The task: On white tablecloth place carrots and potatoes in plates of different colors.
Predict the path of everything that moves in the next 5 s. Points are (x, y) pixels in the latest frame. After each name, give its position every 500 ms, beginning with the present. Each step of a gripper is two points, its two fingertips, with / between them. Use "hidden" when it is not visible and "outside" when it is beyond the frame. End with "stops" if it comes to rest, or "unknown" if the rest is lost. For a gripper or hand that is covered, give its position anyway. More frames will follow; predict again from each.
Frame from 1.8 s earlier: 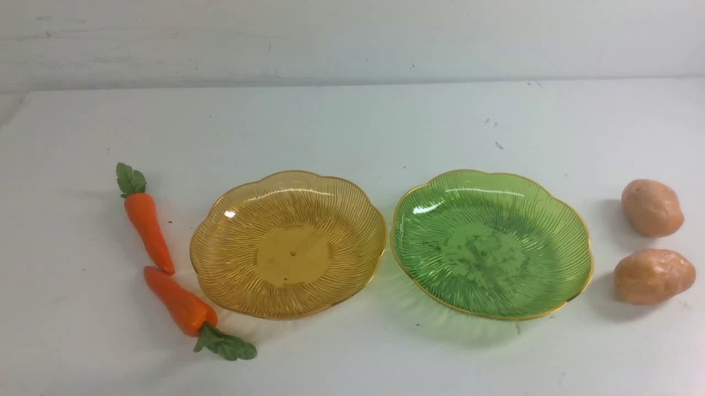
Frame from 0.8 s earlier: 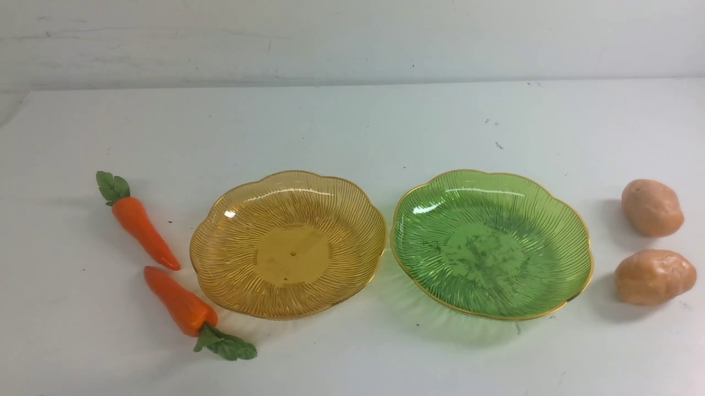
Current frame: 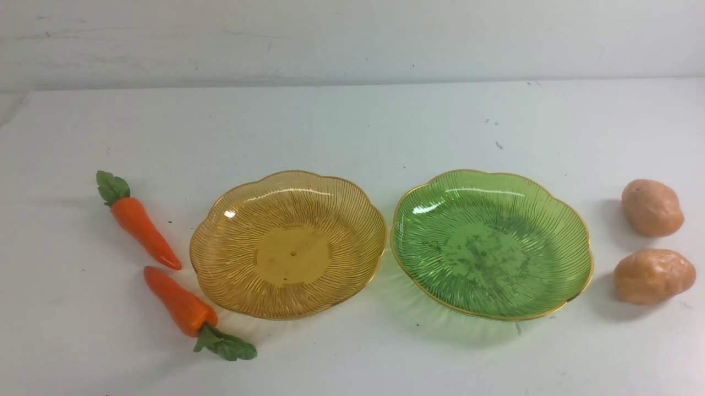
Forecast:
orange carrot with green leaves: (192, 311) (192, 311) (192, 311) (192, 311) (182, 320) (166, 327) (208, 267) (265, 245) (275, 257) stops
robot's left gripper: outside outside (172, 364)/(172, 364) (140, 305)/(170, 291) (158, 323)/(191, 305) (144, 296)/(166, 289) (251, 216)/(273, 212) (246, 214)/(289, 209) (65, 223)/(66, 223) (109, 214)/(131, 208) (120, 236)/(153, 223)

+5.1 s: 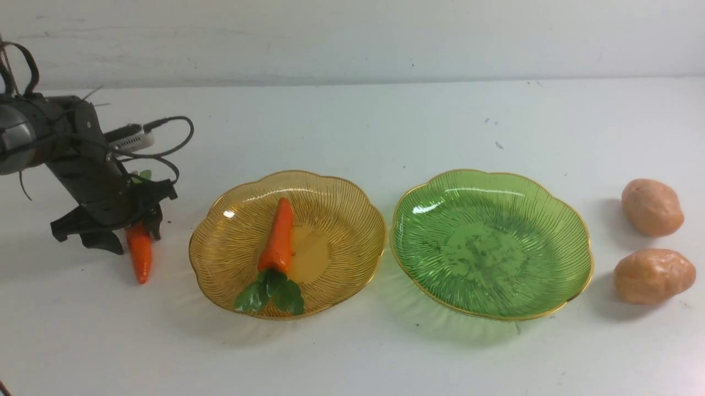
orange carrot with green leaves: (139, 227) (137, 205) (261, 201) (245, 217) stops
brown potato: (653, 276) (653, 276) (653, 276) (653, 276) (653, 276) (653, 276) (656, 277) (669, 280) (679, 283) (628, 192) (491, 227)
robot's left gripper: (124, 247)/(156, 235) (137, 212)/(154, 207) (252, 214)/(284, 215) (250, 191)/(257, 191) (253, 191)/(253, 191) (240, 189)/(240, 189) (239, 189)/(239, 189) (239, 189)/(239, 189) (239, 188)/(239, 188) (247, 189)/(247, 189) (248, 190)/(248, 190)
robot's right gripper: outside outside outside outside (678, 255)/(697, 260) (653, 262)/outside (667, 277)/outside (658, 277)/outside (604, 184)/(654, 200) (477, 212)/(519, 216) (473, 212)/(529, 212)

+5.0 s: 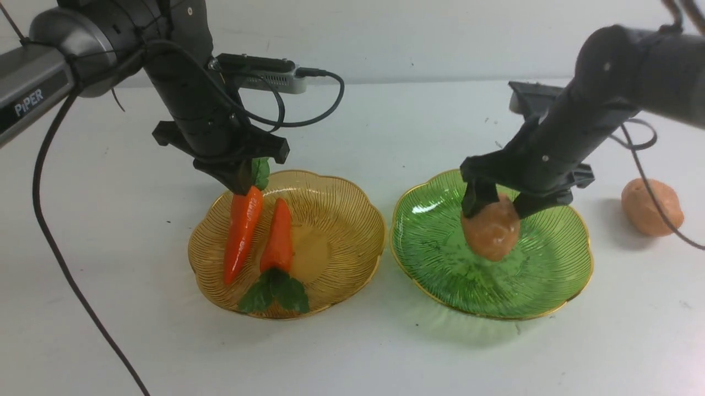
brown potato: (491, 227) (489, 249) (481, 259) (473, 257) (469, 258) (469, 260) (466, 258) (469, 257) stops
brown potato: (652, 207) (652, 207) (652, 207) (652, 207) (654, 180) (590, 190) (540, 236) (518, 232) (506, 219) stops
robot's left gripper: (248, 190)/(248, 190) (248, 190)/(249, 190) (248, 190)/(249, 190) (248, 190)/(249, 190) (247, 190)/(249, 190) (234, 143)/(235, 143) (229, 137)/(230, 137) (228, 137)/(230, 137) (219, 135)/(220, 136) (204, 101)/(206, 101) (128, 99)/(130, 99)
robot's right gripper: (473, 212)/(529, 212) (641, 164)/(643, 164) (636, 219)/(703, 215) (643, 213)/(690, 209) (535, 244)/(578, 241) (547, 192)/(603, 183) outside outside outside outside outside

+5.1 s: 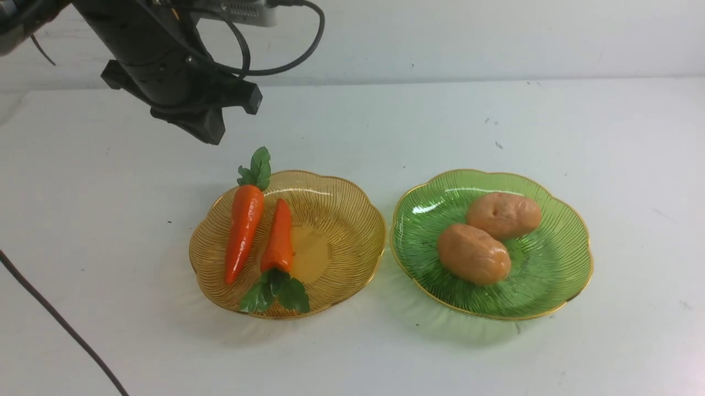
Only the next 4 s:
robot's left gripper: (108, 124)/(110, 124) (7, 300)/(9, 300) outside outside (9, 382)/(12, 383) outside outside outside outside

